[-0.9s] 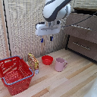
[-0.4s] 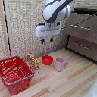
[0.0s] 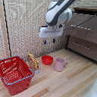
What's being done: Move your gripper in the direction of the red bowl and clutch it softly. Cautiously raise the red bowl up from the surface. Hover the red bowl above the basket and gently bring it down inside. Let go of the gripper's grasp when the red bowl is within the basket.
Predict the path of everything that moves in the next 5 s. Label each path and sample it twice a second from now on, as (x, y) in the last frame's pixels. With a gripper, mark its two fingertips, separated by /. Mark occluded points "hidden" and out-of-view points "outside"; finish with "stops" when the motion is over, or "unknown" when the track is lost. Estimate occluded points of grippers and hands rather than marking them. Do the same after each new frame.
red bowl: (47, 60) (47, 60) (47, 60) (47, 60) (47, 60) (47, 60) (47, 58) (47, 53) (47, 47) (47, 37) (40, 33)
gripper: (54, 42)/(46, 43) (57, 46)/(50, 47) (58, 52)/(50, 53) (57, 58)/(50, 59) (56, 60)/(50, 61) (54, 60)/(52, 61) (53, 59)/(53, 59) (53, 55)/(53, 55) (52, 47)/(52, 47) (54, 35)/(54, 35) (50, 28)/(50, 28)

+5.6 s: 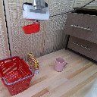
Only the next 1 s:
red bowl: (31, 28) (19, 43) (12, 52)
gripper: (37, 30)/(37, 30) (23, 41)/(23, 41) (16, 56)/(16, 56)

